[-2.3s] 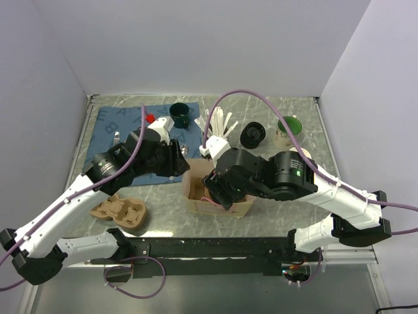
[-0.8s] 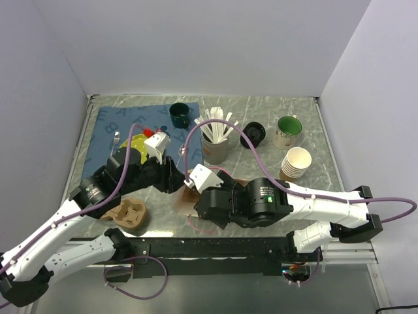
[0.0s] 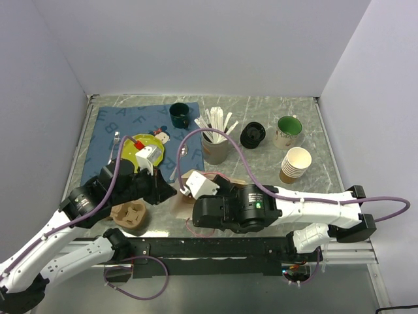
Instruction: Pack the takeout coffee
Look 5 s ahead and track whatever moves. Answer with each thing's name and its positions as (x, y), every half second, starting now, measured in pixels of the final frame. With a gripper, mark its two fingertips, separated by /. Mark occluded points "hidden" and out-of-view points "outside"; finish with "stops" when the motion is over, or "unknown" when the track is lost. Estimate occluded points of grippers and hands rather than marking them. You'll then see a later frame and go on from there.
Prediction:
robot's left gripper: (176, 191)/(176, 191) (178, 193)/(178, 193) (176, 195)/(176, 195) (174, 198)/(174, 198) (175, 198)/(175, 198) (175, 193)/(175, 193) (174, 193)/(174, 193) (168, 190)/(176, 191) (180, 185)/(183, 186) (187, 180)/(193, 183) (183, 185)/(187, 187)
robot's right gripper: (218, 211)/(229, 192) (199, 203)/(211, 185) (198, 205)/(210, 188) (202, 202)/(215, 187) (189, 201)/(202, 186) (191, 199)/(205, 185) (194, 197)/(209, 182) (211, 202)/(225, 186) (209, 210)/(223, 195) (211, 217)/(227, 203) (216, 216)/(232, 203)

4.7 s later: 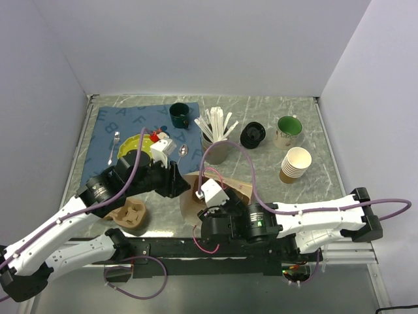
pink and tan paper bag: (216, 196) (215, 196) (217, 195) (217, 192) (216, 188) (216, 183) (216, 183) (215, 182) stops
brown pulp cup carrier: (217, 192) (217, 192) (218, 190) (217, 186) (217, 182) (216, 179) (216, 178) (215, 177) (214, 174) stops
robot's left gripper: (183, 182)/(190, 186) (185, 185)/(185, 185) (187, 189)/(187, 189) (187, 194)/(187, 194) (184, 184)/(191, 191) (171, 185)/(181, 190) (177, 183)/(183, 185) (182, 185)/(182, 185) stops
robot's right gripper: (214, 217)/(230, 203) (216, 217)/(232, 203) (218, 212)/(227, 192) (224, 198)/(229, 178) (225, 204)/(227, 184) (221, 204)/(226, 185) (220, 205)/(226, 185) (223, 191)/(226, 171) (226, 190)/(225, 171) (225, 188)/(222, 170) (223, 186)/(221, 168)

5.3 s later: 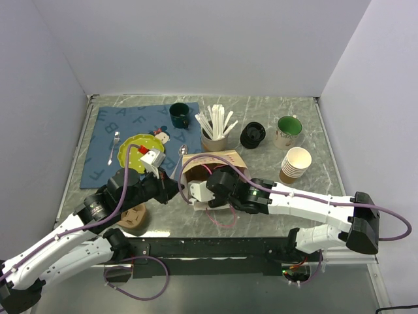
robot's left gripper: (183, 185)/(183, 185) (184, 185)/(184, 185) (184, 185)/(184, 185) (184, 185)/(184, 185) (184, 185)/(184, 185) (184, 185)/(184, 185) (184, 185)/(184, 185) (184, 185)/(184, 185) (184, 184)/(184, 184) (186, 183)/(186, 183) (191, 178)/(191, 178)
robot's right gripper: (226, 186)/(225, 168) (226, 183)/(226, 166) (225, 184)/(225, 167) (225, 182)/(226, 165) (223, 181)/(225, 163) (222, 179)/(226, 162) (221, 179)/(226, 162) (221, 178)/(226, 162) (220, 177)/(226, 161) (222, 178)/(229, 159) (228, 180)/(235, 160)

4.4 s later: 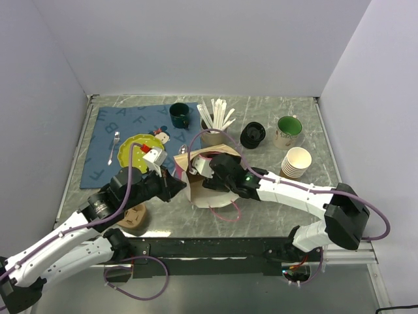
pink and tan paper bag: (209, 175) (217, 175) (223, 176) (224, 180) (225, 184) (230, 184) (219, 177) (217, 177) (221, 178) (227, 177) (229, 178)
coffee cup with black lid: hidden hidden hidden hidden (237, 191) (241, 189) (226, 187) (224, 190) (231, 197) stops
brown pulp cup carrier: (210, 171) (216, 173) (221, 178) (223, 183) (226, 188) (227, 191) (215, 182) (213, 182) (219, 185) (226, 183) (229, 184)
robot's left gripper: (186, 183)/(186, 183) (190, 179)/(190, 179) (194, 176)/(194, 176) (196, 179)/(196, 179) (200, 180)/(200, 180) (195, 177)/(201, 179) (185, 163)/(200, 167) (184, 158)/(199, 162) (187, 160)/(199, 163) (185, 159)/(199, 163) (180, 154)/(196, 158)
robot's right gripper: (221, 178)/(228, 159) (227, 180)/(234, 160) (232, 182)/(240, 163) (231, 183)/(238, 166) (228, 194)/(235, 177) (221, 184)/(228, 169) (215, 169)/(221, 159) (215, 173)/(222, 163) (222, 183)/(229, 173) (224, 185)/(231, 175) (221, 180)/(231, 168)

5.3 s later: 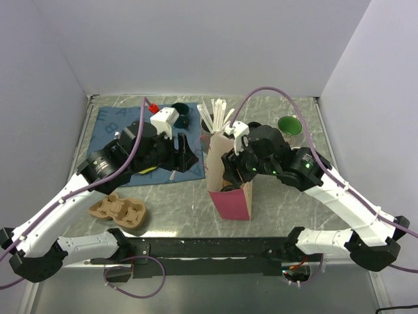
pink and tan paper bag: (229, 179) (233, 180) (236, 180) (238, 181) (238, 181) (238, 181) (236, 182) (235, 182) (232, 180) (225, 175) (225, 175)
coffee cup with black lid: (231, 194) (232, 195) (234, 196) (235, 196) (235, 196) (234, 197) (231, 196) (230, 196) (226, 194) (215, 189) (214, 189)
brown pulp cup carrier: (231, 184) (234, 185) (236, 184) (237, 184) (237, 184) (237, 185) (236, 185) (235, 185) (232, 184) (223, 179) (223, 179)
robot's left gripper: (181, 154)/(197, 159) (190, 146)/(206, 151) (204, 143)/(217, 150) (212, 145)/(217, 148) (217, 147)/(217, 147) (217, 147)/(217, 147) (217, 145)/(217, 145) (218, 146)/(218, 146) (218, 144)/(218, 144) (214, 143)/(214, 143) (214, 143)/(214, 143)
robot's right gripper: (224, 176)/(234, 166) (229, 178)/(239, 169) (234, 179)/(244, 171) (232, 182)/(244, 172) (233, 181)/(248, 170) (231, 188)/(244, 174) (239, 191)/(252, 179) (243, 197)/(256, 185) (241, 194)/(254, 183) (239, 205)/(252, 196) (238, 204)/(251, 194)

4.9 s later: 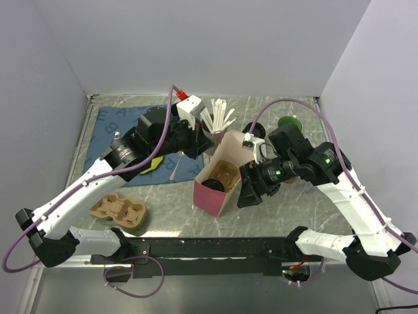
white wrapped straw: (221, 122) (221, 122) (221, 122) (221, 122) (221, 122) (221, 122) (221, 122) (221, 122) (222, 119) (228, 104) (238, 88)
robot's left gripper: (214, 143)/(214, 143) (213, 144)/(213, 144) (212, 145)/(212, 145) (209, 144)/(213, 146) (189, 128)/(210, 140) (166, 134)/(190, 143) (166, 137)/(191, 142) (165, 136)/(190, 138) stops
robot's right gripper: (238, 204)/(251, 196) (239, 207)/(251, 197) (242, 213)/(253, 203) (243, 213)/(249, 205) (221, 106)/(237, 100) (229, 93)/(241, 95) (222, 101)/(230, 102) (226, 103)/(226, 103) (226, 99)/(226, 99) (232, 82)/(232, 82) (245, 64)/(245, 64)

